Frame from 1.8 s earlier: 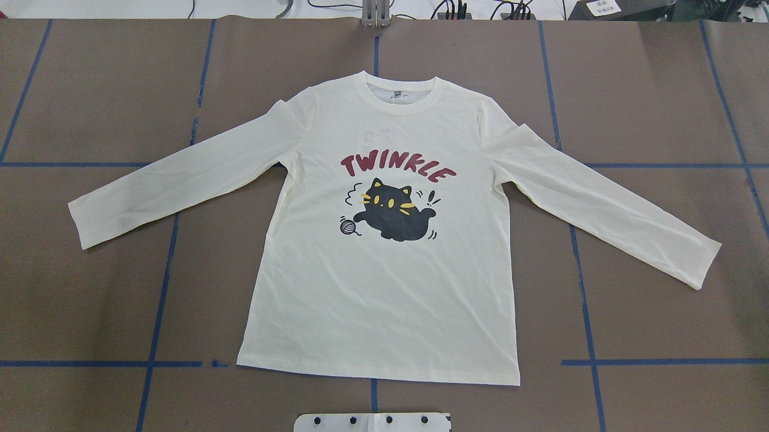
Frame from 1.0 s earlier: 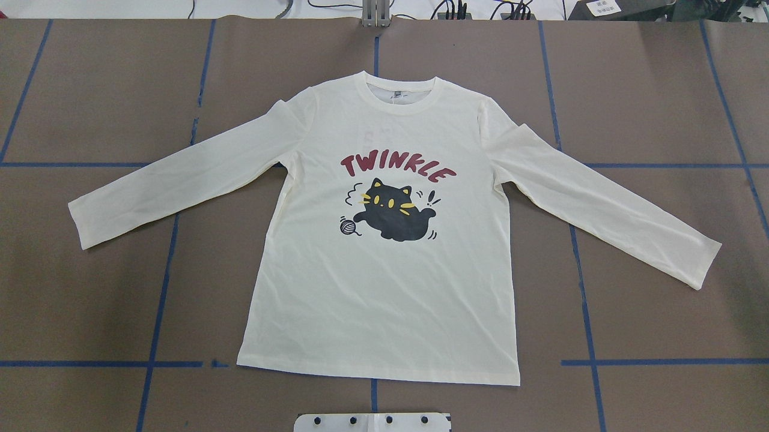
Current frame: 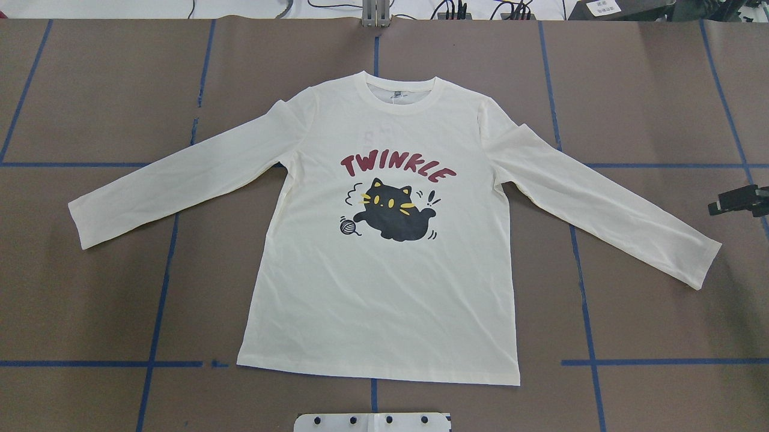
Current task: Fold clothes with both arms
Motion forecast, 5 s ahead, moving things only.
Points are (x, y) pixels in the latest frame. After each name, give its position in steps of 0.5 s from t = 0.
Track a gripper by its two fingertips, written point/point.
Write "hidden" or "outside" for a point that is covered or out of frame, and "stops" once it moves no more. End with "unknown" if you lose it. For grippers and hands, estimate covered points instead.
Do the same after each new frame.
robot's right gripper: (714, 209)/(754, 210) (692, 239)/(732, 239) (691, 250)/(731, 250) (684, 259)/(725, 258) (686, 265)/(727, 264) (689, 267)/(725, 266) (686, 265)/(721, 264) (687, 263)/(709, 262) (695, 258)/(696, 258) (682, 240)/(683, 240) (612, 190)/(613, 190)

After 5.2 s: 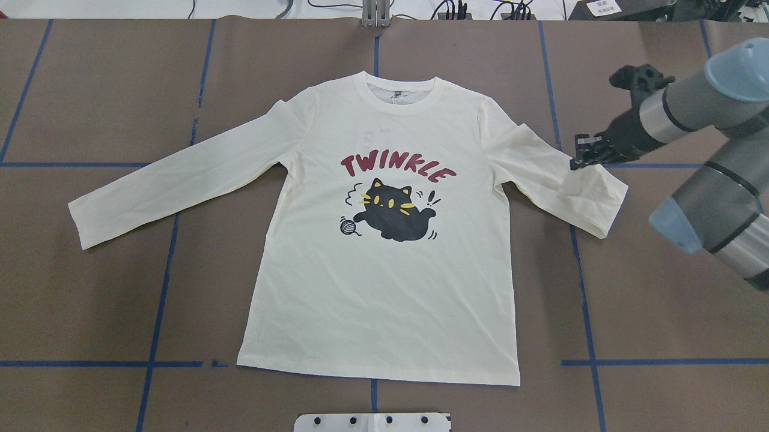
white long-sleeve cat shirt: (377, 227) (367, 226) (360, 226) stops
robot's left gripper: outside outside outside outside outside outside outside (13, 172)/(59, 164) (68, 225)/(111, 210) (62, 233)/(106, 220) (59, 235)/(104, 222)
robot's right gripper: (575, 168)/(576, 169) (469, 106)/(470, 107) (366, 68)/(366, 68) (323, 88)/(323, 88) (291, 97)/(293, 98) (256, 108)/(287, 111) (276, 108)/(325, 114) (404, 106)/(455, 112) (543, 130)/(595, 127) (562, 137)/(614, 133) (561, 137)/(613, 133)

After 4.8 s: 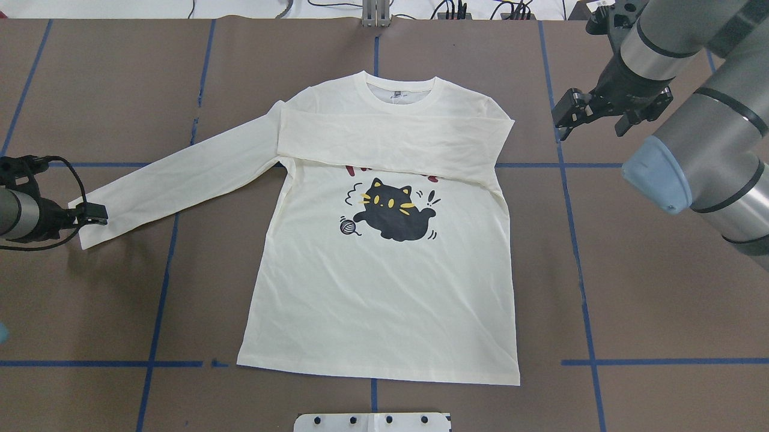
white long-sleeve cat shirt: (358, 228) (358, 228) (358, 228) (358, 228) (357, 228) (365, 227) (372, 226) (380, 226) (384, 229) stops
robot's left gripper: (60, 234)/(105, 222) (59, 235)/(103, 223) (67, 233)/(100, 224) (83, 228)/(92, 225) (96, 214)/(98, 214) (147, 164)/(148, 163) (232, 107)/(234, 107) (337, 56)/(338, 55) (447, 54)/(448, 53) (466, 76)/(468, 74) (502, 125)/(516, 114)
robot's right gripper: (562, 137)/(614, 133) (561, 137)/(613, 133) (559, 136)/(612, 132) (560, 136)/(612, 132) (561, 136)/(613, 133) (581, 149)/(634, 145) (620, 163)/(673, 160) (644, 167)/(697, 164) stops

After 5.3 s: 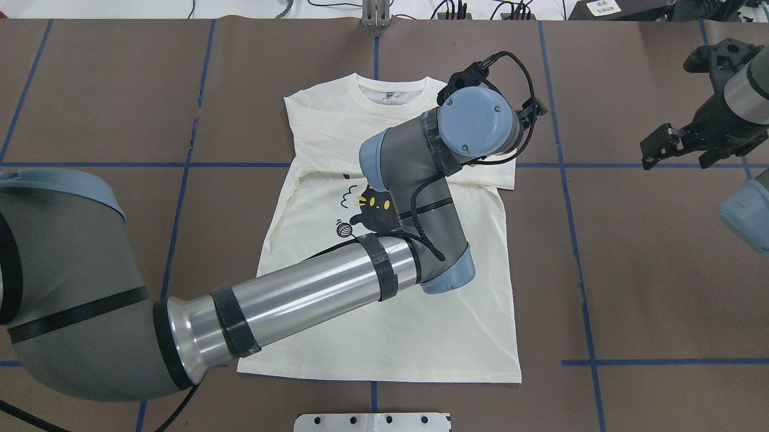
robot's left gripper: (491, 148)/(527, 122) (447, 155)/(488, 132) (345, 166)/(391, 156) (250, 192)/(298, 191) (236, 198)/(286, 196) (237, 198)/(287, 197) (238, 198)/(288, 197) (239, 199)/(288, 197) (238, 199)/(287, 197) (237, 203)/(286, 201) (249, 285)/(296, 274)
robot's right gripper: (645, 166)/(699, 164) (635, 163)/(687, 163) (570, 188)/(619, 196) (496, 273)/(544, 286) (491, 351)/(539, 362) (487, 369)/(532, 379) (489, 366)/(529, 376) (494, 361)/(529, 370) (502, 364)/(518, 368) (507, 364)/(508, 365) (509, 353)/(510, 353)

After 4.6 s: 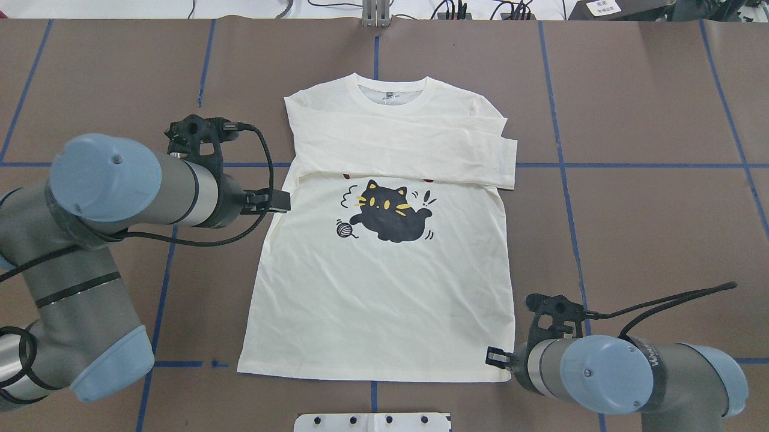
white long-sleeve cat shirt: (384, 232) (384, 232) (384, 232) (384, 232) (384, 232) (385, 232) (385, 232) (386, 232) (387, 232) (388, 233) (391, 273)
robot's left gripper: (235, 213)/(284, 209) (254, 308)/(300, 295) (236, 339)/(280, 325) (227, 352)/(270, 339) (225, 357)/(266, 345) (227, 362)/(263, 352) (233, 362)/(261, 354) (244, 360)/(256, 357) (252, 359)/(253, 359) (256, 363)/(256, 363) (262, 422)/(263, 422)
robot's right gripper: (506, 363)/(507, 363) (510, 350)/(511, 351) (508, 349)/(509, 350) (506, 348)/(508, 349) (507, 347)/(508, 347) (507, 346)/(508, 346) (508, 344)/(510, 344) (509, 342)/(511, 342) (511, 340)/(512, 341) (522, 332)/(523, 333) (542, 358)/(544, 358)

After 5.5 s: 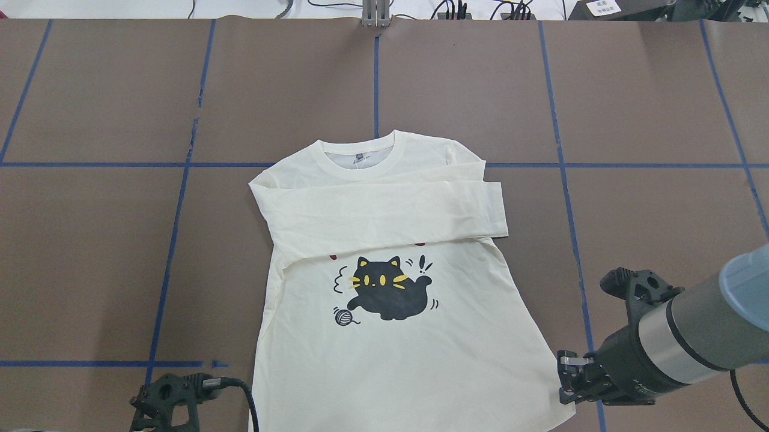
white long-sleeve cat shirt: (392, 305) (388, 292) (383, 251) (383, 230) (381, 221) (379, 217) stops
robot's left gripper: outside outside (239, 368)/(240, 368) (247, 280)/(249, 279) (248, 210)/(249, 209) (249, 184)/(249, 184) (249, 179)/(250, 178) (253, 176)/(254, 176) (256, 174)/(257, 174) (256, 167)/(257, 167) (254, 165)/(255, 165)
robot's right gripper: (561, 395)/(562, 396) (549, 354)/(551, 354) (522, 258)/(523, 258) (506, 188)/(507, 189) (496, 153)/(497, 154) (495, 147)/(496, 147) (492, 146)/(493, 147) (482, 144)/(483, 145) (480, 147)/(481, 148) (482, 146)/(483, 147) (484, 143)/(485, 143)

